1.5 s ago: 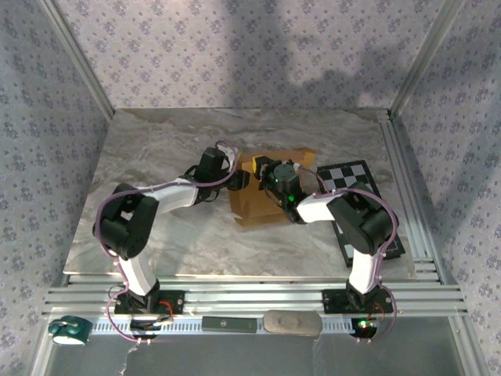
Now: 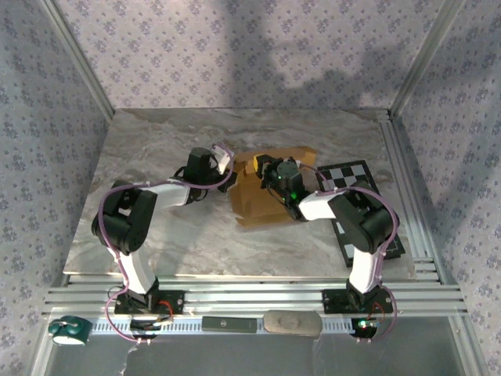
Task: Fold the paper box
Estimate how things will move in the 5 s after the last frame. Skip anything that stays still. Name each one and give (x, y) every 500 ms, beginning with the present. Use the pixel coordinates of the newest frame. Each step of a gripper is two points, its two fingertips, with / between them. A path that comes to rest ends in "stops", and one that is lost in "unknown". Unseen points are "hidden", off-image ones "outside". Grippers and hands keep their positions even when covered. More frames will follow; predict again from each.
robot's left gripper: (235, 173)/(237, 174) (238, 168)/(239, 168) (241, 164)/(241, 164) (239, 166)/(245, 167) (240, 165)/(240, 165) (239, 164)/(240, 164) (234, 166)/(247, 167) (223, 175)/(240, 177) (225, 167)/(237, 167) (229, 164)/(235, 164) (230, 163)/(231, 163)

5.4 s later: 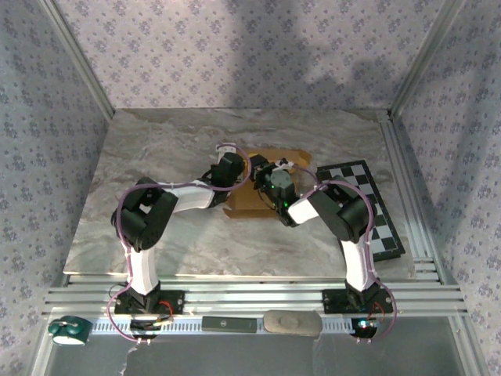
brown cardboard box: (265, 183) (261, 179) (244, 182) (242, 182) (239, 182) (239, 182) (240, 182) (241, 182) stops
robot's left gripper: (230, 163)/(230, 163) (226, 162)/(227, 162) (209, 166)/(210, 166) (201, 169)/(202, 169) (203, 166)/(204, 166) (206, 162)/(207, 162) stops
robot's right gripper: (249, 157)/(249, 159) (258, 172)/(259, 181) (302, 153)/(307, 159) (286, 155)/(291, 159) (268, 129)/(273, 131) (264, 143)/(272, 146) (262, 150)/(271, 153) (262, 153)/(271, 156) (262, 151)/(267, 154) (265, 151)/(265, 151) (274, 148)/(280, 155)

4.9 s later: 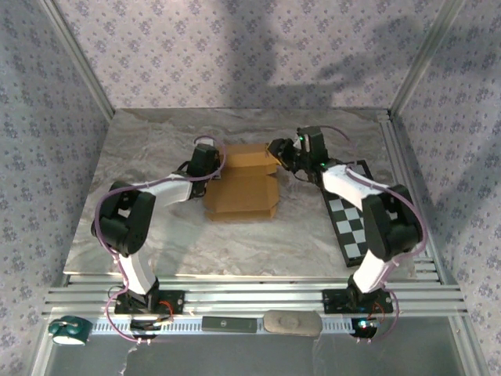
brown cardboard box: (242, 181) (234, 164) (227, 149) (228, 145) (229, 145) (229, 146) (229, 146) (229, 150) (230, 153) (233, 155) (237, 164)
robot's left gripper: (209, 164)/(210, 164) (195, 155)/(195, 155) (191, 149)/(192, 149) (196, 151)/(197, 150) (199, 150)/(199, 149) (200, 151)/(200, 150) (200, 150)/(200, 150) (199, 151)/(199, 150) (199, 154)/(200, 153) (202, 148)/(202, 148) (210, 156)/(211, 156)
robot's right gripper: (268, 148)/(274, 154) (294, 152)/(297, 155) (279, 134)/(281, 140) (259, 121)/(261, 127) (259, 120)/(261, 127) (253, 119)/(255, 126) (250, 125)/(252, 129) (252, 131)/(252, 132) (253, 138)/(255, 140) (280, 120)/(285, 119) (281, 128)/(285, 125)

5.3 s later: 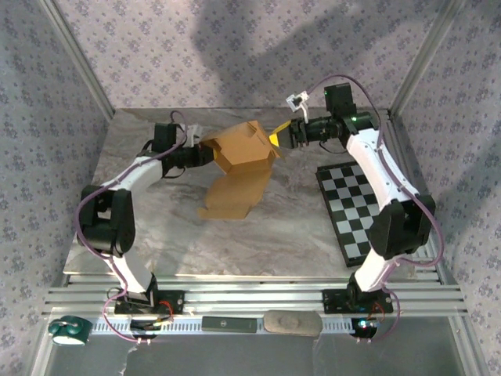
brown cardboard box: (240, 170) (242, 171) (243, 173) (243, 174) (244, 175) (245, 177) (247, 178) (243, 173) (243, 171) stops
robot's left gripper: (216, 155)/(216, 155) (219, 156)/(219, 156) (220, 156)/(221, 156) (222, 157)/(222, 157) (221, 158)/(221, 158) (221, 163)/(222, 163) (218, 163)/(218, 163) (211, 159)/(212, 159) (207, 157)/(208, 157) (204, 156)/(205, 156) (202, 154)/(202, 154)
robot's right gripper: (270, 139)/(273, 135) (263, 145)/(268, 141) (263, 149)/(271, 139) (261, 152)/(269, 142) (267, 152)/(276, 145) (269, 149)/(279, 142) (278, 154)/(289, 148) (276, 174)/(290, 170) (277, 173)/(284, 174) (277, 167)/(277, 167) (275, 163)/(275, 163)

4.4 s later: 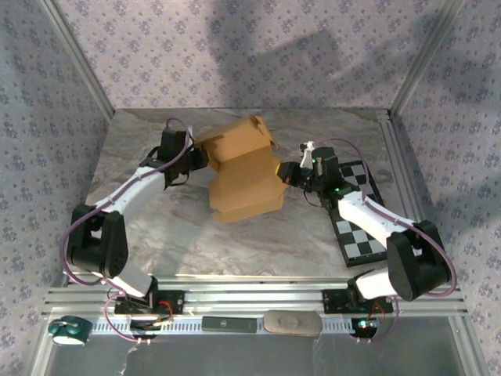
robot's right gripper: (277, 169)/(277, 169) (275, 164)/(276, 164) (278, 150)/(284, 152) (285, 123)/(292, 122) (272, 138)/(278, 135) (266, 145)/(271, 139) (260, 153)/(266, 145) (259, 153)/(267, 143) (261, 147)/(270, 138) (269, 135)/(269, 135) (268, 135)/(269, 135)

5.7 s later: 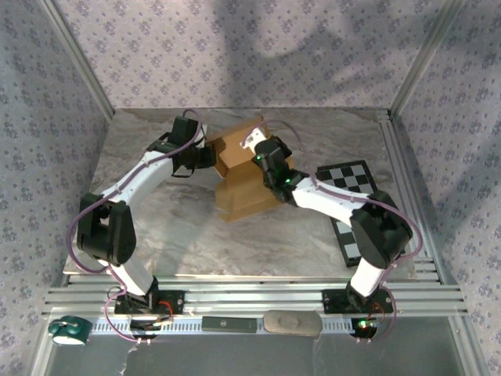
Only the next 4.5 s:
brown cardboard box: (251, 169) (259, 166) (261, 163) (261, 166) (260, 168) (259, 169) (260, 169) (259, 170) (257, 172) (261, 176)
robot's left gripper: (214, 160)/(215, 160) (220, 161)/(221, 161) (221, 159)/(221, 159) (221, 158)/(222, 158) (224, 156)/(225, 156) (225, 156)/(225, 156) (226, 158)/(226, 158) (224, 158)/(225, 158) (223, 161)/(224, 160) (221, 167)/(229, 166)
robot's right gripper: (269, 139)/(269, 139) (273, 139)/(279, 135) (278, 132)/(278, 131) (276, 132)/(280, 129) (273, 139)/(285, 129) (276, 140)/(288, 130) (280, 129)/(282, 128) (277, 132)/(278, 131) (276, 133)/(277, 132) (277, 144)/(278, 143)

